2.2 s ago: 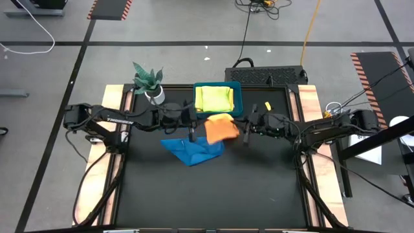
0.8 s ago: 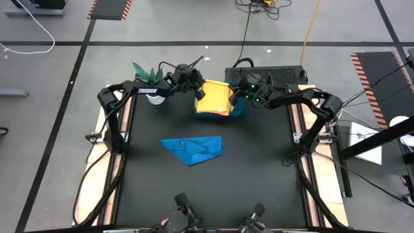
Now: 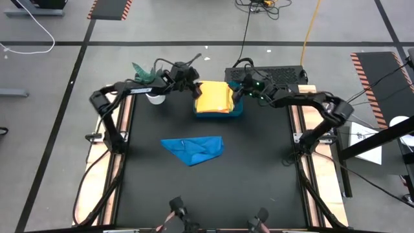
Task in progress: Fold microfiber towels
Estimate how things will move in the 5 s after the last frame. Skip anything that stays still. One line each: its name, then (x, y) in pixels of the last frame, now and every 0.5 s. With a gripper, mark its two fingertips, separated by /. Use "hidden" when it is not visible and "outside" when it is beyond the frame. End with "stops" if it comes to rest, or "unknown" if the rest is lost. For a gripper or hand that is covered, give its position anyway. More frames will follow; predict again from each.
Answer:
left gripper: (201, 93)/(196, 97) (200, 110)/(199, 118) (197, 138)/(196, 145) (197, 137)/(197, 142) (197, 135)/(197, 140) (197, 136)/(197, 140) (197, 136)/(197, 141) (197, 136)/(197, 141) stops
right gripper: (233, 95)/(234, 102) (223, 116)/(223, 126) (228, 141)/(228, 151) (228, 139)/(228, 148) (227, 138)/(227, 147) (220, 141)/(220, 150) (212, 144)/(212, 154) (206, 147)/(206, 155) (205, 148)/(205, 153) (203, 148)/(204, 151) (203, 146)/(203, 148)

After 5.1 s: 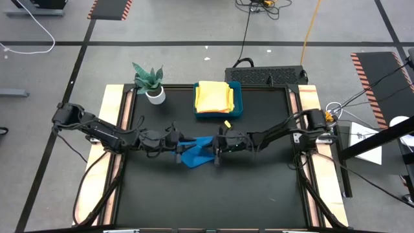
left gripper: (197, 139)/(197, 144) (196, 146)/(196, 153) (195, 143)/(195, 151) (193, 141)/(193, 150) (192, 140)/(200, 152) (193, 135)/(199, 145) (188, 136)/(197, 144) (190, 140)/(200, 151) (192, 135)/(201, 147) (193, 134)/(199, 143) (196, 138)/(196, 142)
right gripper: (202, 146)/(203, 148) (202, 135)/(202, 137) (202, 134)/(202, 136) (202, 132)/(202, 134) (202, 131)/(202, 133) (202, 130)/(202, 132) (202, 130)/(202, 132) (202, 130)/(202, 132) (202, 130)/(202, 132) (204, 132)/(204, 134) (207, 135)/(207, 138)

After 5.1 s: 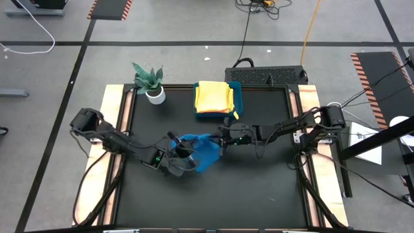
blue microfiber towel: (197, 151) (202, 150) (204, 149) (204, 148) (205, 148) (205, 148) (205, 148) (205, 149) (209, 160) (197, 181) (168, 191)
left gripper: (196, 138)/(196, 142) (198, 139)/(198, 142) (198, 136)/(198, 138) (198, 137)/(198, 138) (198, 138)/(198, 140) (198, 138)/(198, 140) (198, 138)/(198, 140) (197, 139)/(197, 141) (191, 151)/(191, 153) (181, 168)/(181, 170) (175, 173)/(174, 175)
right gripper: (208, 136)/(208, 139) (215, 137)/(213, 146) (218, 151)/(214, 161) (219, 144)/(217, 155) (221, 141)/(219, 153) (223, 139)/(221, 150) (224, 137)/(224, 146) (224, 140)/(224, 144) (230, 156)/(230, 158) (240, 172)/(241, 174) (235, 172)/(237, 174)

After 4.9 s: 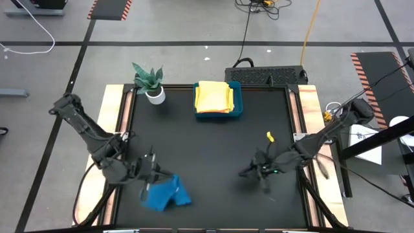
blue microfiber towel: (166, 194) (177, 183) (187, 172) (189, 170) (190, 170) (191, 170) (198, 176) (206, 192) (204, 185) (205, 170) (206, 165)
left gripper: (174, 174)/(173, 176) (178, 168)/(177, 170) (182, 162)/(182, 164) (183, 158)/(183, 159) (184, 153)/(184, 155) (185, 151)/(185, 153) (182, 158)/(182, 160) (174, 176)/(174, 178) (174, 166)/(174, 168) (181, 145)/(180, 147) (184, 138)/(183, 140)
right gripper: (238, 173)/(239, 175) (223, 168)/(225, 172) (209, 162)/(211, 170) (205, 166)/(208, 174) (203, 172)/(207, 181) (204, 180)/(205, 183) (218, 183)/(220, 185) (238, 192)/(239, 194) (236, 178)/(237, 180) (234, 154)/(234, 156) (236, 151)/(237, 152)

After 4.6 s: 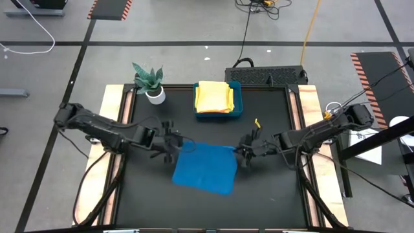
left gripper: (182, 142)/(182, 144) (184, 137)/(184, 139) (186, 135)/(185, 137) (183, 144)/(182, 146) (181, 155)/(180, 159) (180, 164)/(179, 170) (185, 163)/(184, 170) (190, 162)/(190, 170) (195, 159)/(195, 167) (199, 153)/(199, 161) (199, 153)/(199, 161)
right gripper: (234, 150)/(234, 151) (237, 151)/(237, 153) (239, 147)/(240, 149) (235, 162)/(236, 164) (235, 171)/(235, 174) (233, 176)/(234, 180) (230, 172)/(230, 177) (227, 167)/(227, 173) (225, 161)/(225, 168) (225, 156)/(225, 163) (225, 156)/(225, 163)

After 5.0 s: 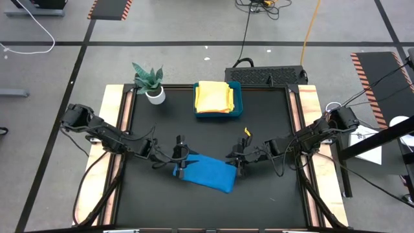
left gripper: (199, 153)/(199, 161) (199, 154)/(199, 162) (199, 154)/(199, 162) (199, 154)/(199, 162) (199, 154)/(199, 162) (199, 154)/(199, 162) (199, 154)/(199, 162) (199, 154)/(199, 162) (200, 155)/(200, 163) (205, 157)/(205, 164) (215, 157)/(214, 164)
right gripper: (225, 156)/(225, 163) (226, 157)/(226, 164) (231, 160)/(231, 166) (233, 160)/(234, 165) (235, 160)/(235, 165) (233, 162)/(233, 168) stops

